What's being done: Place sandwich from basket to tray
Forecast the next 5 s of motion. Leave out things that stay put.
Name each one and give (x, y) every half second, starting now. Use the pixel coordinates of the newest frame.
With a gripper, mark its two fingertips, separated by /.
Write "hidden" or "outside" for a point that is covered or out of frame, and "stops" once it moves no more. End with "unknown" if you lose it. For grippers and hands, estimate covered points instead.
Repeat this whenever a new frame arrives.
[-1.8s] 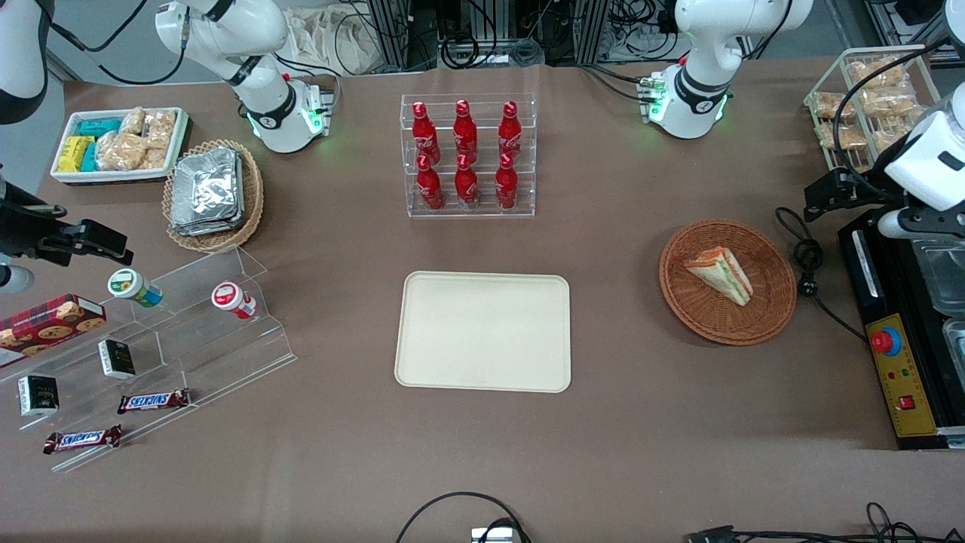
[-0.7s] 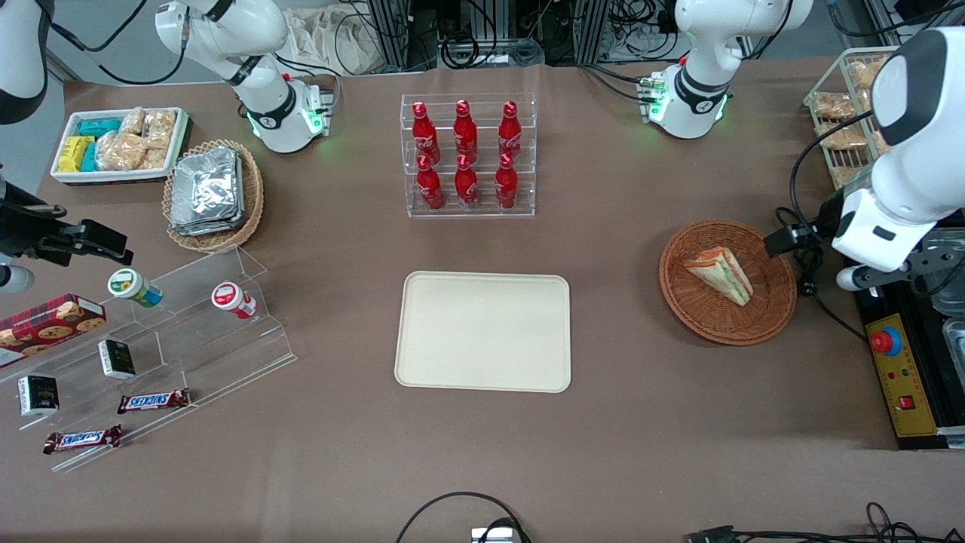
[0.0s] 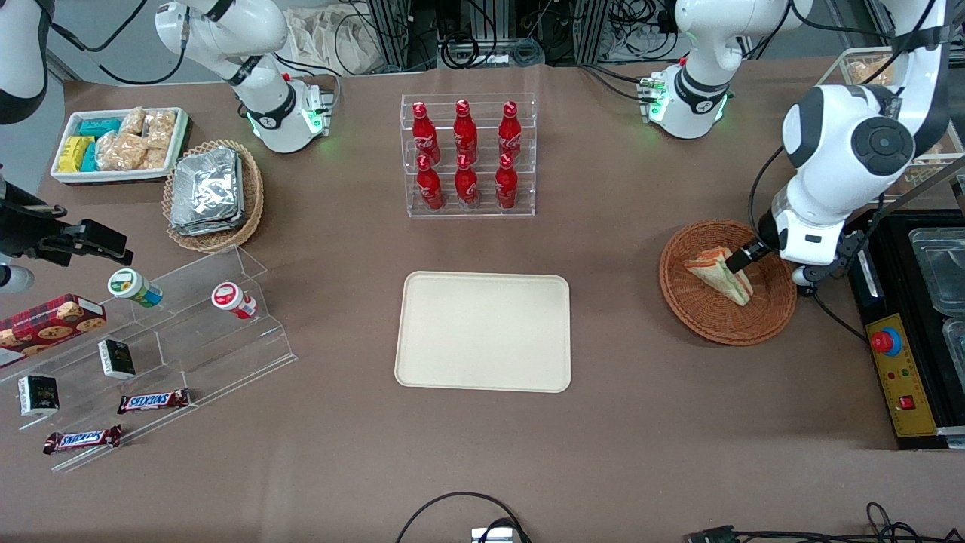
wrapped triangular sandwich: (721, 275) (721, 275) (721, 275) (721, 275) (721, 275) (722, 277) (714, 280) (703, 284) (677, 292) (639, 310) (592, 326)
gripper: (733, 269)/(768, 245) (720, 271)/(748, 245) (717, 281)/(741, 254) (711, 286)/(732, 259) (712, 282)/(723, 268) (716, 276)/(721, 272) (720, 267)/(727, 265) (710, 267)/(718, 266) (676, 273)/(684, 273) (634, 289)/(642, 290) (584, 308)/(593, 308)

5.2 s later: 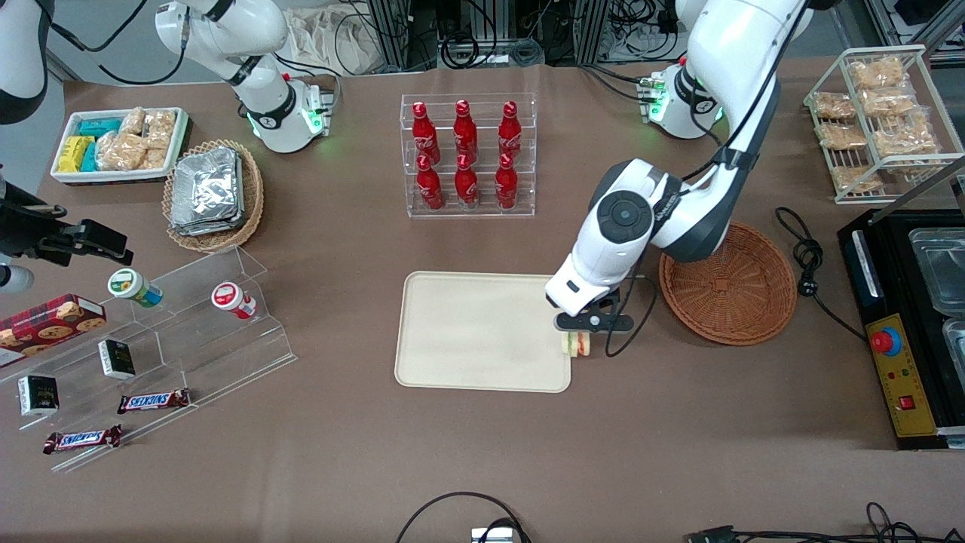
wrapped triangular sandwich: (576, 330) (548, 330) (533, 333) (530, 330) (531, 327) (531, 327) hidden (531, 327) stops
gripper: (570, 310)/(578, 310) (545, 311)/(553, 312) (527, 318)/(535, 319) (528, 319)/(536, 320) (524, 318)/(542, 320) (511, 321)/(551, 324) (515, 336)/(558, 334) (579, 335)/(627, 324) (673, 329)/(725, 309) (723, 317)/(780, 300) (772, 274)/(833, 267)

